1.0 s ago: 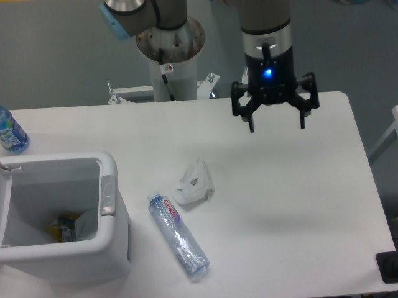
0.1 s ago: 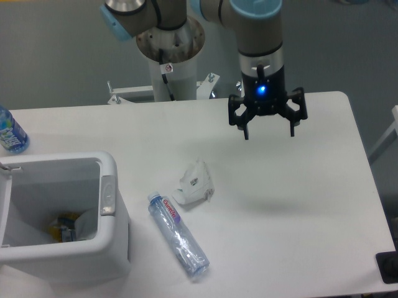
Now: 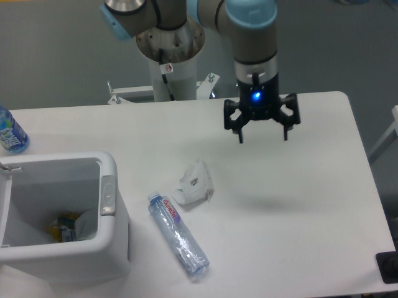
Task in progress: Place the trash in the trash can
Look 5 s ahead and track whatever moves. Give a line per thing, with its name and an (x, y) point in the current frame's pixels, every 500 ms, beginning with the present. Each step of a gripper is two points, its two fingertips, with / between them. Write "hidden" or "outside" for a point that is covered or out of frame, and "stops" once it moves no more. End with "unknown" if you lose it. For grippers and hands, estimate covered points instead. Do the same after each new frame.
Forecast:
crumpled white plastic wrapper: (195, 184) (195, 184) (195, 184) (196, 187) (201, 189) (209, 182) (189, 175) (99, 179) (84, 204) (76, 220) (77, 225)
gripper: (284, 137)/(244, 140) (245, 160)/(211, 152) (213, 176)/(184, 163) (203, 184)/(185, 175) (209, 178)/(209, 178) (221, 172)/(221, 172) (217, 158)/(217, 158) (88, 156)/(88, 156) (84, 174)/(28, 160) (171, 189)/(121, 190) (239, 222)/(202, 237)

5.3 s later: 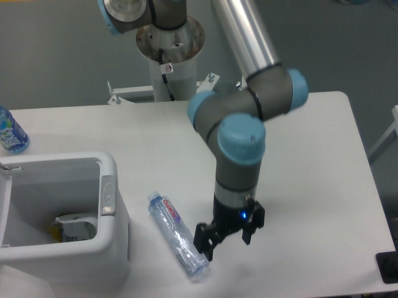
clear plastic water bottle: (178, 235) (178, 235) (178, 235) (179, 234) (181, 233) (184, 230) (178, 223) (170, 215) (162, 207) (117, 217) (73, 227)
gripper: (244, 242)/(209, 257) (231, 256)/(197, 270) (212, 257)/(179, 270) (211, 258)/(179, 271) (206, 260)/(183, 269) (207, 259)/(184, 267) (236, 254)/(212, 262) (260, 246)/(227, 254) (190, 226)/(151, 231) (101, 229)/(58, 229) (56, 243)/outside

